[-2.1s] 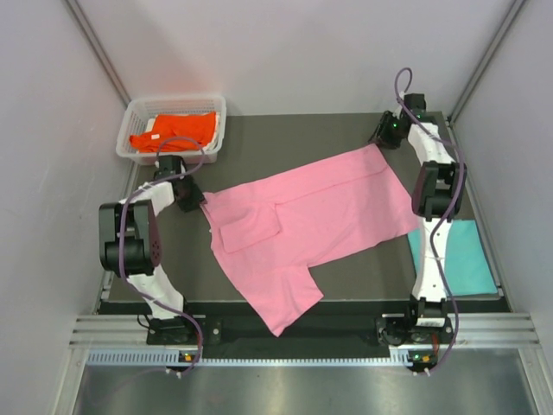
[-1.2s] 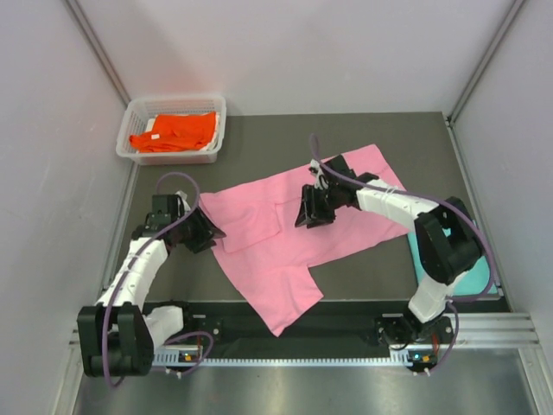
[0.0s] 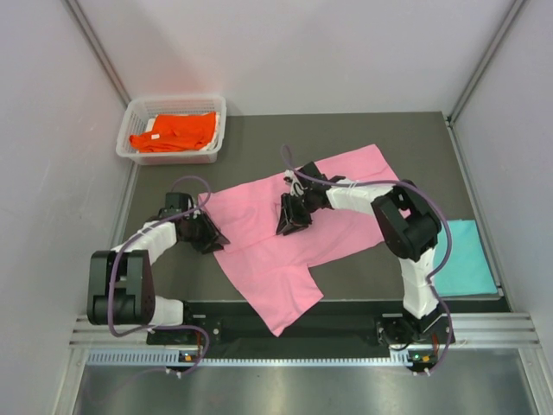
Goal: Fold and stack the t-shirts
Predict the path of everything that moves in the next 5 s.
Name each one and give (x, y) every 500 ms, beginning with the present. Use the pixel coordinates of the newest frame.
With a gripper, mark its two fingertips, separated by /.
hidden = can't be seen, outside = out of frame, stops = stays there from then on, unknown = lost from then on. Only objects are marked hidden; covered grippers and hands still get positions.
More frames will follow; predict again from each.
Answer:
robot's left gripper: (223, 247)/(229, 242) (229, 247)/(230, 246) (233, 249)/(233, 249) (236, 253)/(236, 252) (218, 254)/(229, 242) (198, 216)/(212, 207) (204, 205)/(212, 200) (200, 201)/(200, 201) (192, 221)/(205, 211) (238, 290)/(247, 285) (246, 306)/(255, 301)
robot's right gripper: (277, 233)/(283, 234) (276, 232)/(281, 232) (282, 234)/(283, 234) (287, 231)/(288, 231) (302, 223)/(312, 223) (330, 214)/(342, 216) (346, 214)/(361, 216) (356, 214)/(373, 218) (364, 220)/(385, 225) (360, 221)/(381, 227) (361, 228)/(382, 234)

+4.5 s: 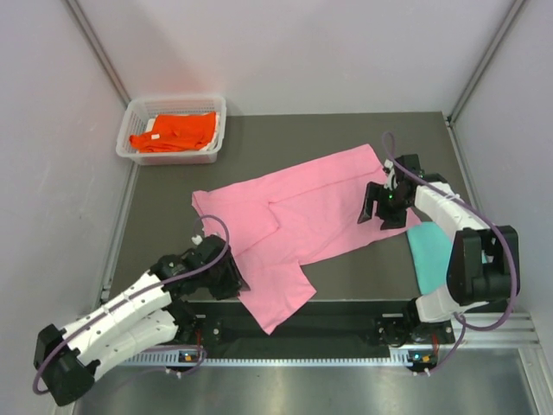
robot's left gripper: (239, 293)/(248, 288) (246, 306)/(255, 302) (248, 310)/(257, 306) (255, 305)/(255, 305) (249, 295)/(258, 291) (241, 310)/(251, 307) (252, 312)/(258, 309) (262, 287)/(262, 287) (263, 277)/(263, 277) (260, 270)/(260, 270) (260, 270)/(260, 270)
robot's right gripper: (360, 222)/(381, 228) (361, 228)/(382, 234) (360, 229)/(382, 235) (360, 227)/(381, 233) (372, 218)/(390, 226) (370, 216)/(388, 225) (370, 217)/(388, 225) (386, 216)/(398, 223) (413, 214)/(422, 223) stops

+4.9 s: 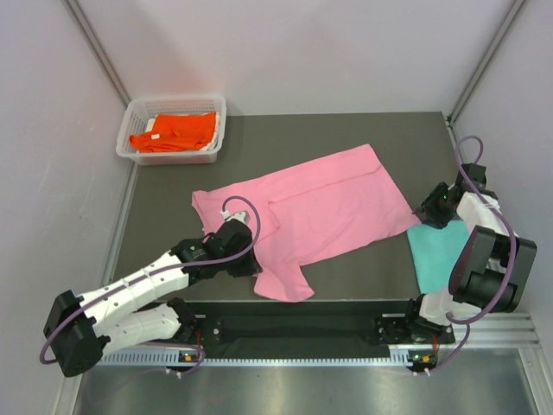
pink t-shirt: (298, 216) (298, 216) (298, 216) (298, 213) (299, 207) (297, 202) (295, 199) stops
robot's left gripper: (260, 270)/(260, 270) (260, 270)/(260, 270) (260, 269)/(260, 269) (258, 263)/(258, 263) (236, 237)/(236, 237) (225, 223)/(225, 223) (220, 215)/(220, 215) (219, 211)/(219, 211) (216, 209)/(216, 209) stops
robot's right gripper: (415, 214)/(424, 222) (414, 219)/(422, 227) (413, 223)/(418, 228) (417, 220)/(417, 221) (401, 188)/(401, 188) (394, 177)/(394, 177) (384, 169)/(384, 169) stops

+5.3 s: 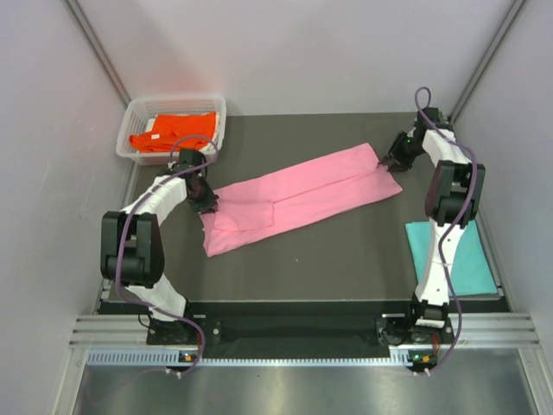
pink t-shirt: (293, 196) (293, 196) (293, 196) (294, 196) (296, 196) (296, 196) (296, 196) (296, 196) (296, 196) (301, 198) (320, 200)
robot's left gripper: (214, 211)/(215, 210) (203, 209)/(211, 204) (232, 232)/(236, 228) (219, 247)/(226, 242) (211, 251)/(224, 241) (221, 265)/(230, 251) (220, 274)/(228, 260) (218, 266)/(226, 250) (216, 257)/(220, 248) (222, 248)/(222, 248) (240, 217)/(240, 217)
robot's right gripper: (380, 165)/(387, 171) (380, 164)/(396, 172) (373, 186)/(377, 188) (383, 187)/(391, 190) (386, 186)/(407, 195) (371, 197)/(390, 211) (378, 195)/(395, 208) (387, 190)/(399, 202) (389, 192)/(393, 198) (397, 204)/(397, 204) (405, 217)/(405, 217)

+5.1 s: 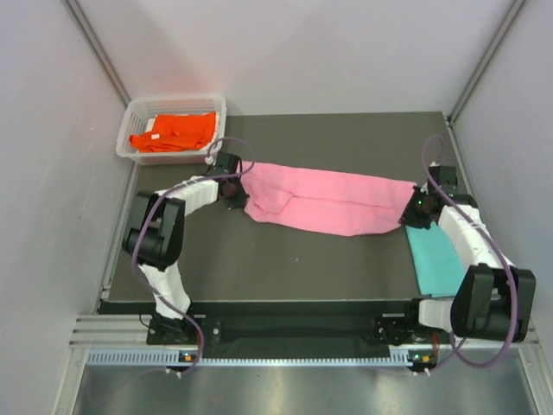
pink t-shirt: (326, 201) (324, 192) (318, 201) (303, 212) (292, 221) (290, 222) (290, 222) (290, 222) (291, 218) (292, 214) (292, 214)
robot's left gripper: (245, 205)/(245, 205) (261, 158)/(261, 158) (254, 138)/(254, 138) (240, 134)/(251, 136) (214, 116)/(229, 117) (238, 212)/(251, 209) (254, 154)/(266, 151) (253, 143)/(265, 140) (264, 131)/(264, 131) (253, 128)/(263, 123) (256, 145)/(269, 145)
robot's right gripper: (402, 222)/(402, 222) (369, 260)/(369, 260) (323, 274)/(323, 274) (283, 280)/(283, 280) (248, 288)/(263, 290) (293, 222)/(309, 225) (316, 149)/(329, 155) (313, 138)/(321, 144) (316, 135)/(316, 135) (324, 123)/(332, 131) (360, 158)/(381, 167)

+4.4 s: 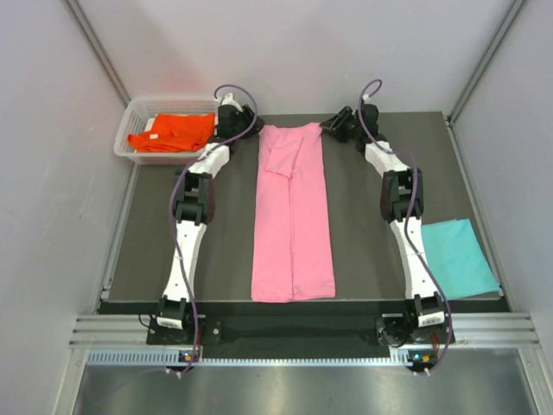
pink t-shirt: (292, 214) (292, 214) (292, 214) (292, 214) (292, 214) (292, 210) (292, 192) (291, 181) (291, 178) stops
robot's left gripper: (255, 127)/(263, 123) (251, 138)/(265, 136) (246, 246)/(259, 244) (243, 287)/(255, 283) (249, 295)/(257, 291) (257, 294)/(257, 294) (268, 222)/(268, 222) (258, 189)/(258, 189) (261, 179)/(261, 179) (253, 168)/(258, 166) (266, 192)/(270, 190)
robot's right gripper: (321, 126)/(325, 131) (358, 144)/(378, 155) (344, 251)/(359, 253) (332, 285)/(341, 287) (328, 287)/(335, 290) (332, 289)/(332, 289) (325, 212)/(326, 212) (325, 186)/(325, 186) (322, 176)/(323, 176) (328, 161)/(334, 165) (308, 182)/(314, 185)

